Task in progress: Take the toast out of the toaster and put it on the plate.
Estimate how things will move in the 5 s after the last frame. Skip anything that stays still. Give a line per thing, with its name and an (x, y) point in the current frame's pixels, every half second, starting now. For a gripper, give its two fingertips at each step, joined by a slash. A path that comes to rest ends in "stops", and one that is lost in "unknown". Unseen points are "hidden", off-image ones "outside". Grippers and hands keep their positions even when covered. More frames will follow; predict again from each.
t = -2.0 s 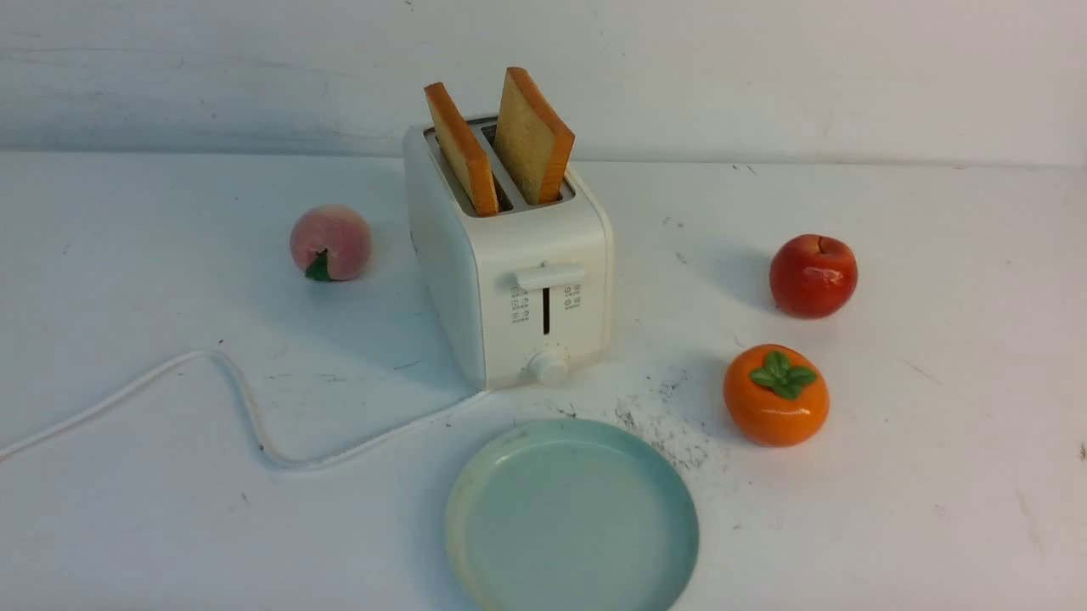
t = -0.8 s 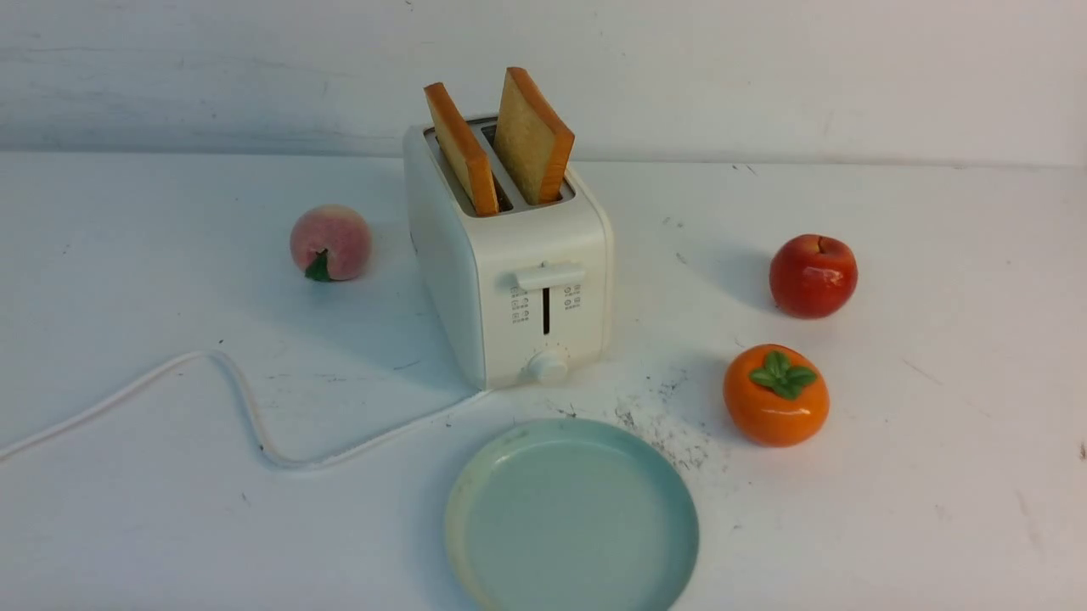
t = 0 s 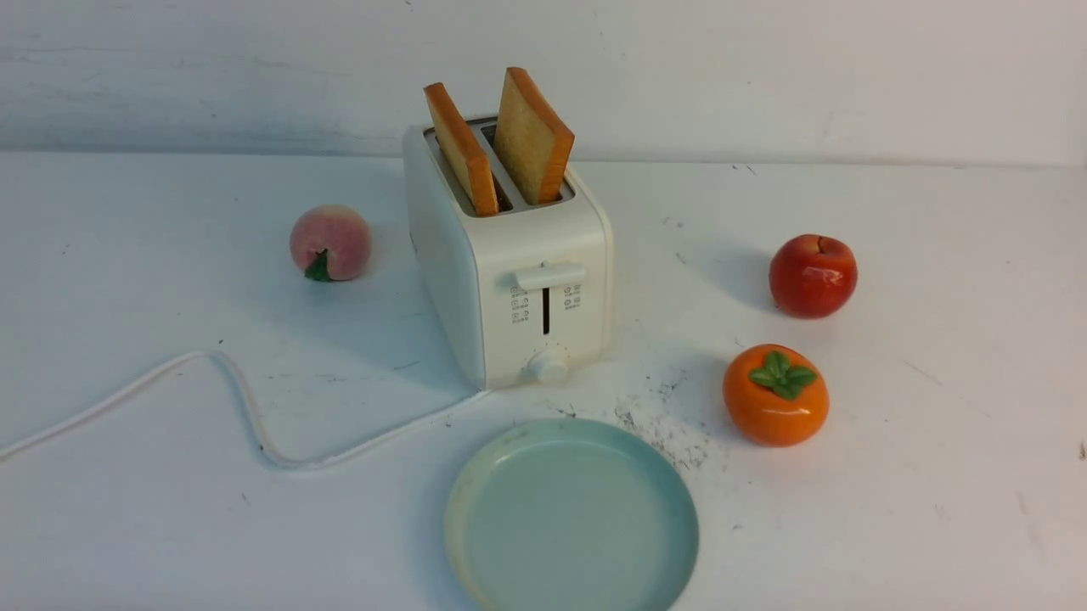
robot's left gripper: outside outside outside outside outside outside outside/(107, 607) outside/(105, 606) outside/(95, 601) outside/(95, 601) outside
robot's right gripper: outside outside outside outside outside outside (1012, 368)/(1014, 368) (603, 272)/(605, 271) (542, 88)/(554, 86) (518, 136)/(576, 123) (540, 128)/(554, 124)

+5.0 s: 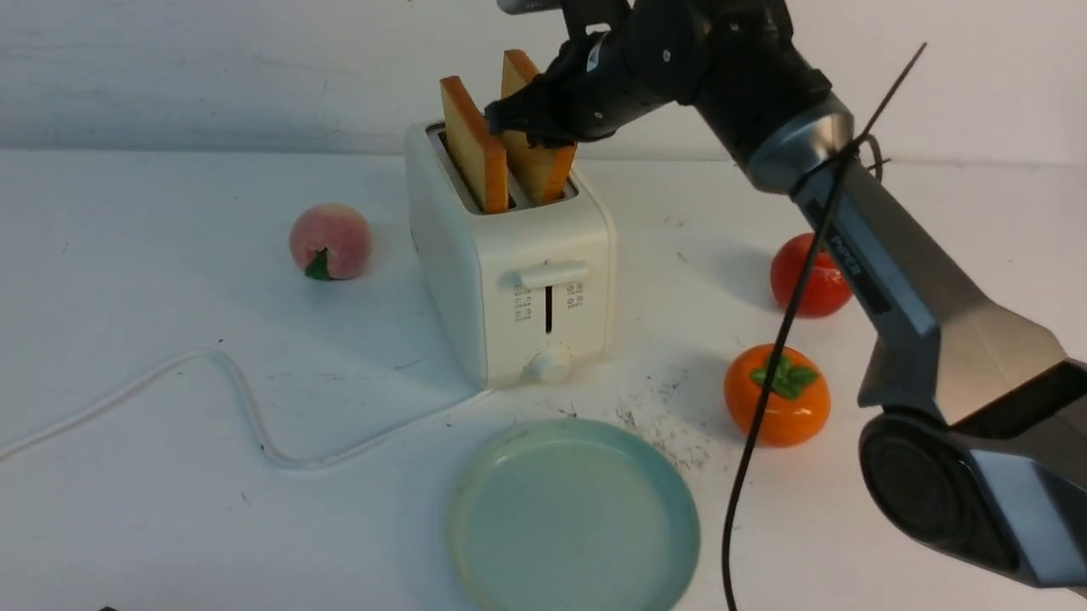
slice of toast: (537, 134) (644, 20) (616, 308) (548, 514) (553, 539) (559, 546) stops
robot's left gripper: outside outside outside outside outside outside outside outside outside (310, 219)/(310, 219) (409, 193)/(409, 193)
robot's right gripper: (540, 128)/(554, 124) outside (598, 378)/(614, 375) (543, 508)/(555, 503) (563, 510)/(589, 493) (607, 459)/(653, 427) (835, 254)/(835, 254) outside outside outside outside

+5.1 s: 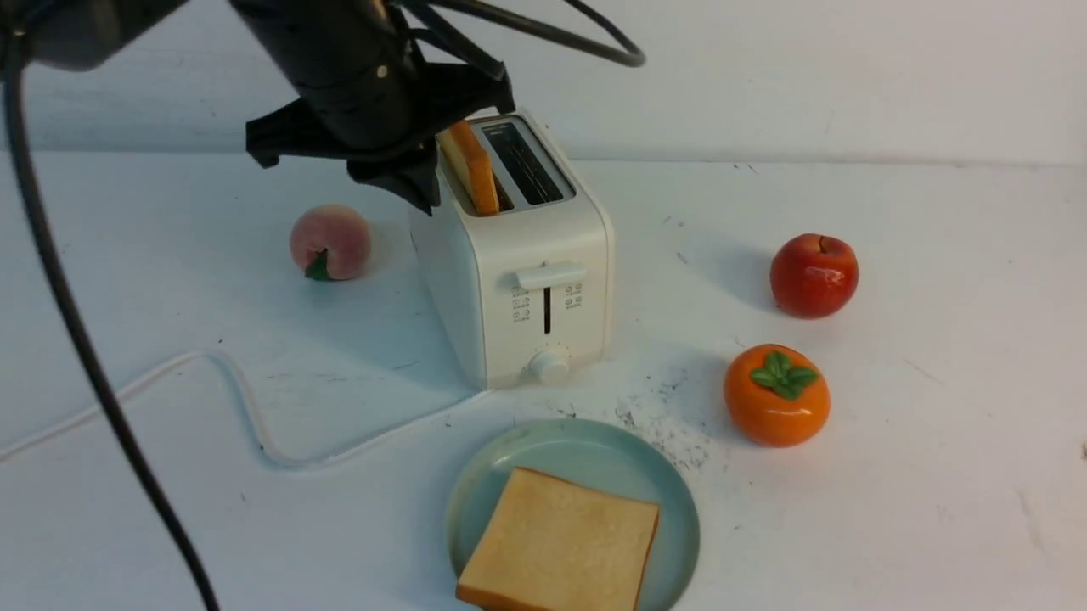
slice of toast: (559, 546) (559, 546) (559, 546) (559, 546) (559, 546) (559, 546) (559, 546) (558, 545) (551, 536) (545, 527) (542, 524)
slice of toast: (462, 156) (462, 156) (462, 156) (462, 159) (463, 102) (439, 26) (353, 192) (430, 435) (451, 444) (471, 453) (491, 461)
pale green plate: (572, 523) (572, 523) (572, 523) (572, 523) (572, 523) (572, 523) (572, 523) (572, 521) (567, 514) (562, 507) (560, 504)
robot's left gripper: (426, 189)/(426, 189) (435, 127)/(484, 117) (437, 128)/(502, 117) (446, 156)/(497, 150) (464, 146)/(481, 144) outside (359, 241)/(383, 241) (456, 390)/(475, 395) (461, 327)/(480, 335) (493, 400)/(509, 411) (511, 425)/(526, 435)

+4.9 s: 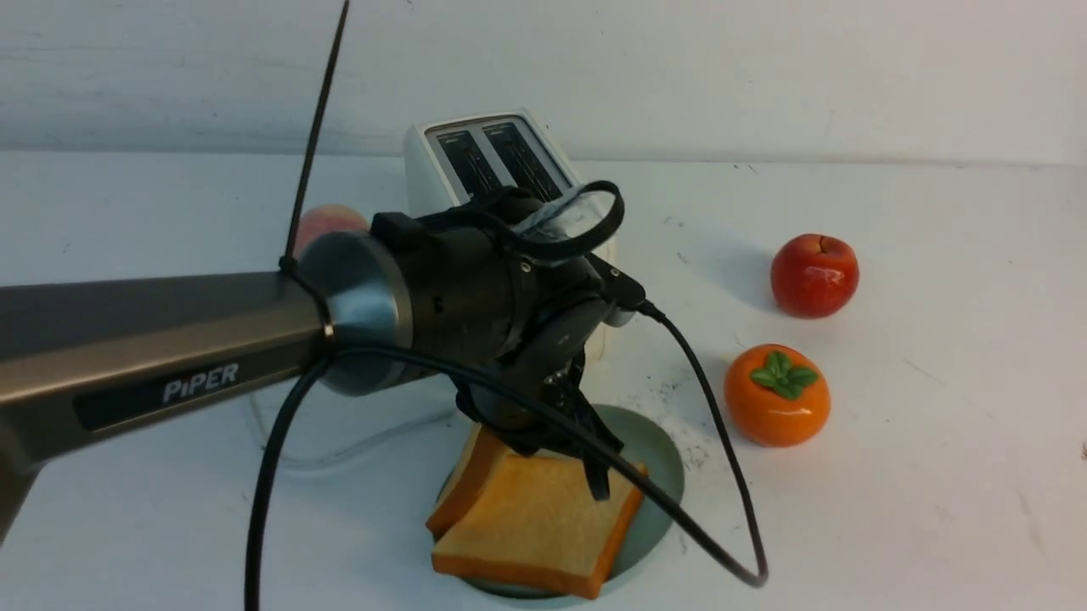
slice of toast: (540, 519) (550, 543) stops
slice of toast: (487, 460) (504, 464) (534, 484) stops
robot's left gripper: (507, 421)/(523, 432) (516, 439)/(549, 459) (548, 418)/(615, 441) (579, 423)/(615, 433) (590, 350)/(590, 350) (585, 352)/(585, 352) (561, 356)/(561, 356) (579, 359)/(579, 359) (561, 247)/(561, 247) (32, 346)/(32, 346) (115, 530)/(116, 531)
robot's right gripper: outside outside outside outside outside (1072, 573)/(1074, 573) (1061, 606)/(1063, 605) outside outside stops

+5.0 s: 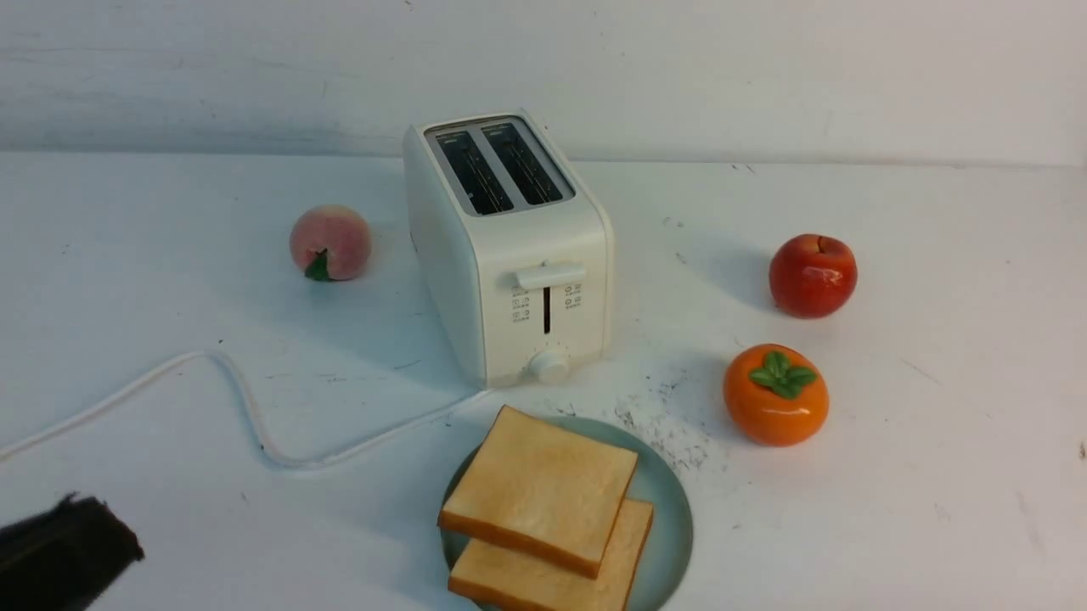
robot's left gripper: (115, 530)/(116, 531) outside outside outside outside outside outside stops

